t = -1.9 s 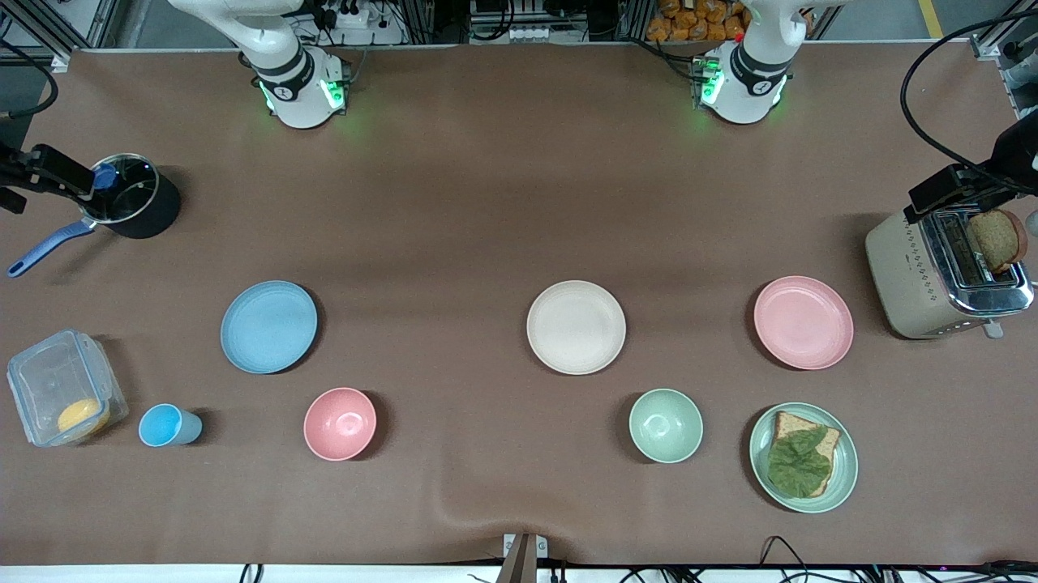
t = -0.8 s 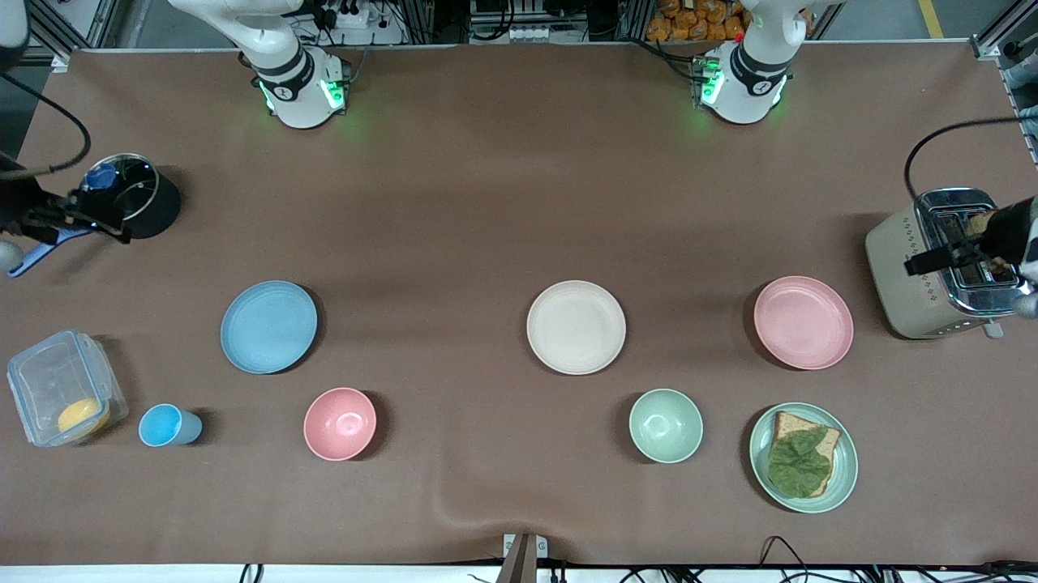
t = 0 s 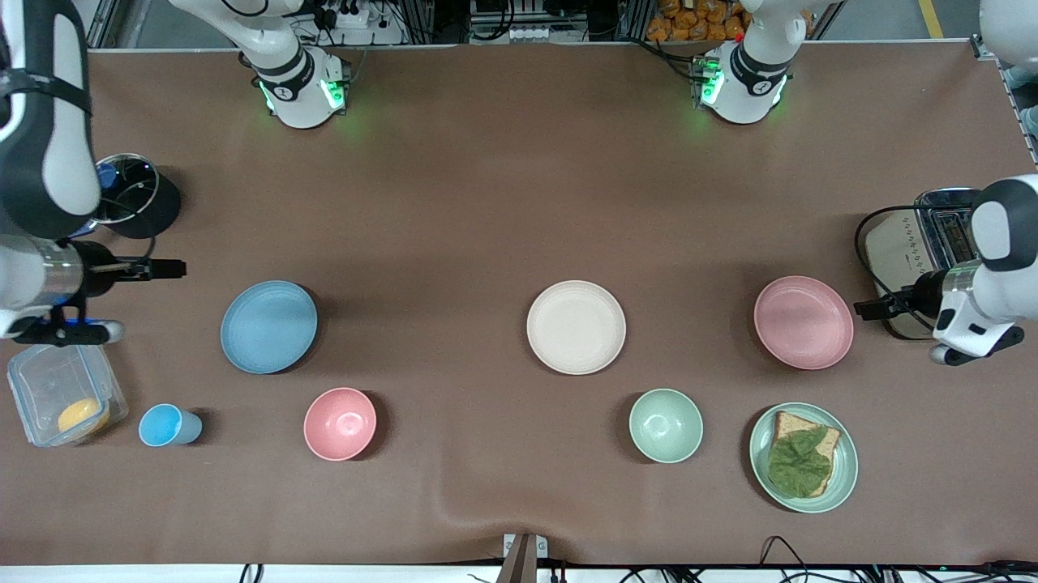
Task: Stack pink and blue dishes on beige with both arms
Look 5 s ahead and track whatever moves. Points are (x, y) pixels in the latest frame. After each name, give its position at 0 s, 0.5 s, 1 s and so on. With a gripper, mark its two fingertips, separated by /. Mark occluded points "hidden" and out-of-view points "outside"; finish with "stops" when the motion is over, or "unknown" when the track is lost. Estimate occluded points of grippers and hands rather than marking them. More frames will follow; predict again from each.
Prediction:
pink plate: (803, 322) (803, 322) (803, 322) (803, 322) (803, 322) (803, 322) (805, 324) (818, 329) (844, 336) (831, 334) (792, 317)
robot's left gripper: (859, 309)/(902, 293) (839, 317)/(880, 301) (834, 323)/(872, 307) (829, 317)/(868, 304) (827, 314)/(860, 306) (835, 312)/(851, 309) (843, 312)/(846, 311) (863, 321)/(866, 320) (896, 323)/(898, 323) (890, 327)/(893, 327) (855, 316)/(858, 316)
robot's right gripper: (130, 268)/(184, 268) (113, 274)/(165, 277) (152, 299)/(200, 301) (80, 346)/(145, 345) (144, 344)/(200, 340) (182, 328)/(229, 328) (178, 320)/(221, 321) (195, 312)/(236, 314) (211, 307)/(250, 309) (231, 309)/(242, 310) (233, 315)/(236, 315)

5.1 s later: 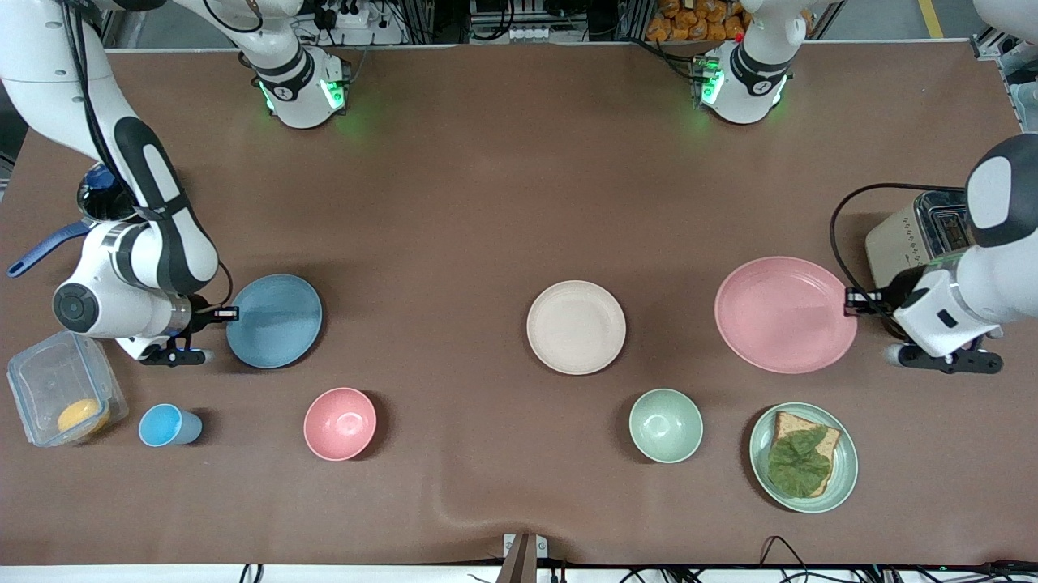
pink plate: (787, 314) (735, 302) (659, 319) (622, 322) (605, 319) (592, 321) (587, 325) (582, 326) stops
blue plate: (274, 321) (268, 329) (269, 335) (285, 330) (302, 325) (311, 324) (338, 321) (375, 317) (405, 316) (422, 316) (472, 317)
robot's left gripper: (845, 309)/(848, 310) (794, 298)/(796, 298) (706, 307)/(709, 307) (664, 307)/(667, 307) (647, 302)/(649, 302) (635, 307)/(637, 307) (628, 312)/(631, 311) (625, 312)/(627, 312) (619, 315)/(622, 314) (619, 323)/(632, 319) (700, 328)/(744, 312)
robot's right gripper: (232, 316)/(235, 316) (218, 331)/(221, 331) (212, 346)/(215, 346) (227, 338)/(229, 337) (250, 330)/(253, 329) (257, 328)/(259, 327) (274, 324)/(276, 324) (327, 313)/(329, 313) (350, 311)/(353, 311) (370, 307)/(373, 307) (421, 302)/(423, 303)

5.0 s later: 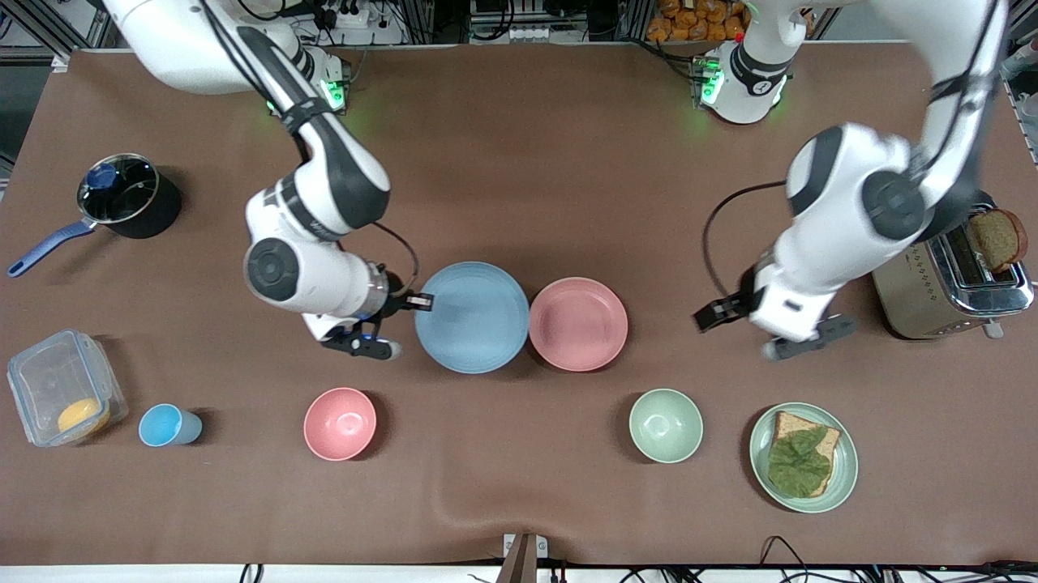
blue plate: (472, 317) (544, 314) (555, 318) (565, 321) (576, 324) stops
robot's left gripper: (700, 328)/(744, 312) (830, 299)/(882, 281) (945, 243)/(1010, 228) (951, 217)/(1026, 204) (923, 227)/(995, 217) (914, 229)/(982, 221) (898, 231)/(963, 225) (885, 228)/(952, 224) (867, 225)/(936, 223) (866, 226)/(935, 224) (857, 232)/(925, 230)
robot's right gripper: (421, 302)/(423, 303) (501, 294)/(503, 295) (529, 303)/(531, 303) (527, 309)/(529, 309) (527, 305)/(536, 307) (472, 325)/(512, 332) (335, 349)/(381, 347) (239, 312)/(290, 305) (125, 258)/(185, 243) (87, 190)/(151, 187) (88, 188)/(150, 186)

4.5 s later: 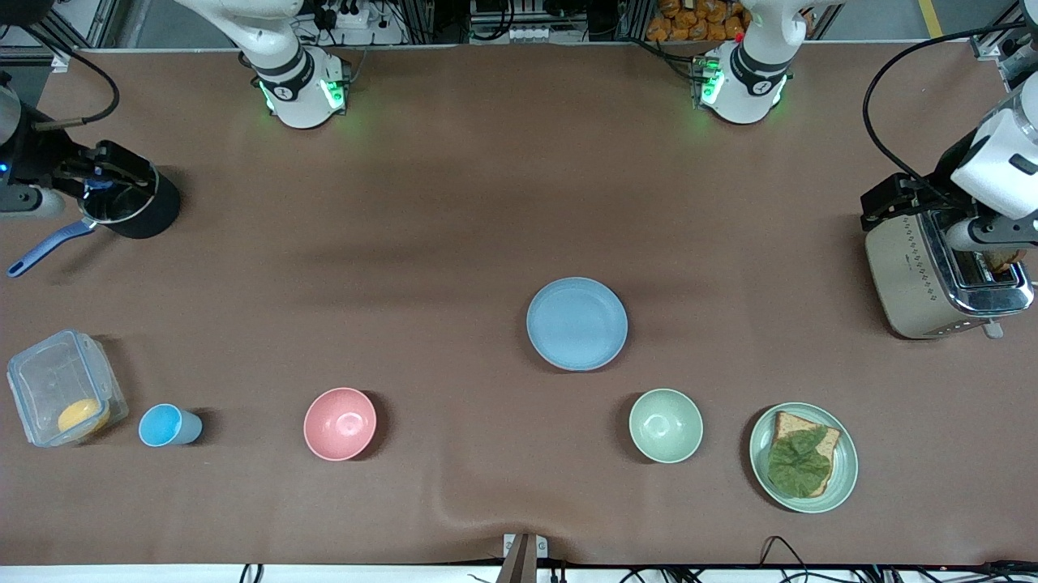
robot's left gripper: (867, 226)/(936, 223) (858, 232)/(925, 230) (857, 232)/(925, 230) (857, 232)/(925, 230) (857, 232)/(925, 230) (857, 232)/(925, 230) (855, 232)/(922, 230) (846, 233)/(911, 231) stops
robot's right gripper: (87, 192)/(151, 189) (88, 188)/(150, 186) (88, 188)/(151, 186) (89, 189)/(151, 187) (89, 200)/(151, 198) (84, 200)/(147, 198) (88, 205)/(149, 203) (65, 204)/(127, 203) (82, 206)/(144, 203) stops

